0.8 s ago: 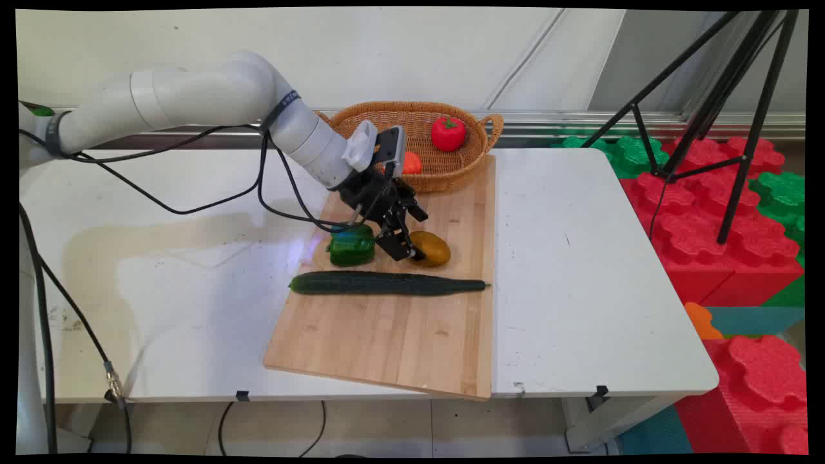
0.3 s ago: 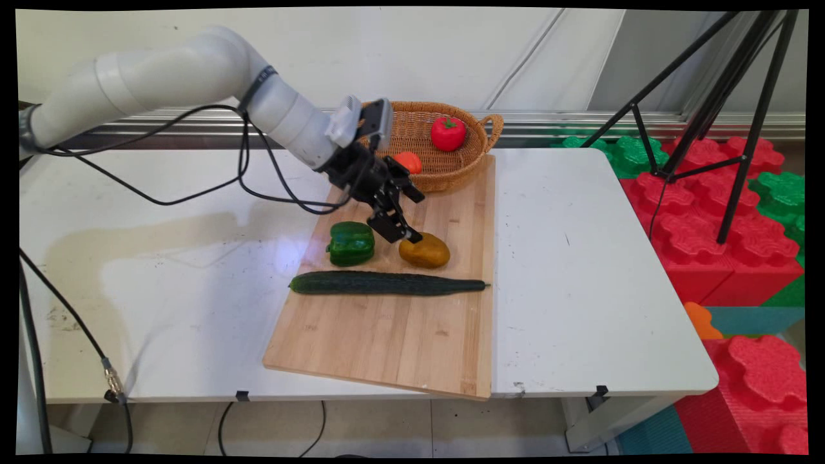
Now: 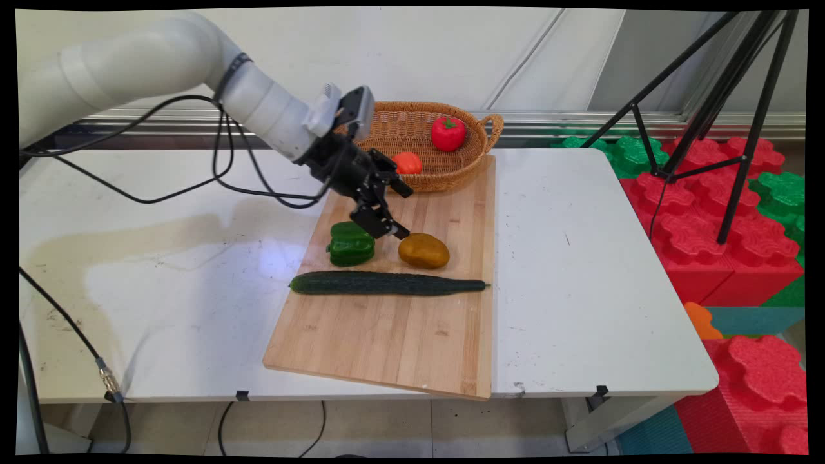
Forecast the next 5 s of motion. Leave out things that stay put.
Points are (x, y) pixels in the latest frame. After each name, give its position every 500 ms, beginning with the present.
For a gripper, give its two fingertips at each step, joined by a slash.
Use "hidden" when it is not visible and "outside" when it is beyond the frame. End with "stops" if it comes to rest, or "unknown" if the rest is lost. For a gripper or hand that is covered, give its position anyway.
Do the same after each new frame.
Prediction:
dark green cucumber: (387, 284) (387, 284) (387, 284) (387, 284) (386, 286) (386, 288) (383, 284) (380, 276) (370, 253) (363, 216) (370, 167)
black robot gripper: (406, 236)/(410, 193) (362, 250)/(378, 207) (356, 276)/(369, 229) (354, 300)/(363, 252) (369, 300)/(376, 263) (383, 300)/(389, 274) (386, 295)/(391, 272) (382, 287)/(387, 266) (371, 262)/(375, 242) (362, 225)/(366, 204) (368, 177)/(371, 156)

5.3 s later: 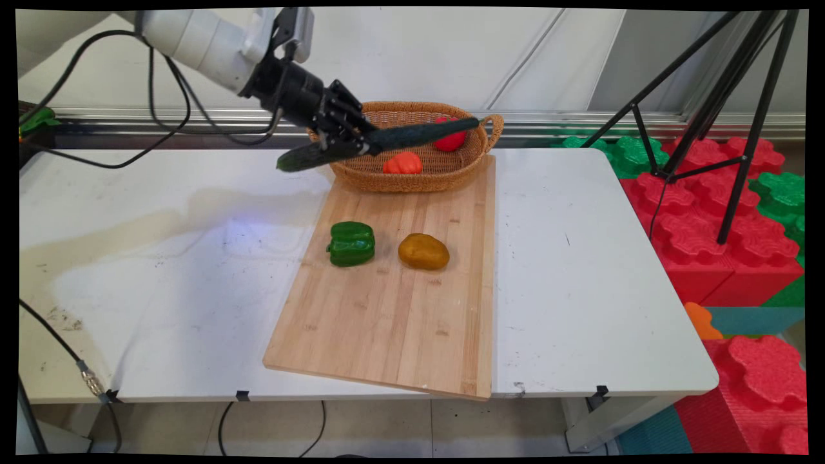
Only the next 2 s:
dark green cucumber: (378, 142) (393, 124) (404, 120) (410, 122) (411, 128)
black robot gripper: (376, 152)/(379, 131) (392, 134)/(395, 115) (403, 130)/(406, 110) (410, 132)/(412, 112) (411, 137)/(415, 117)

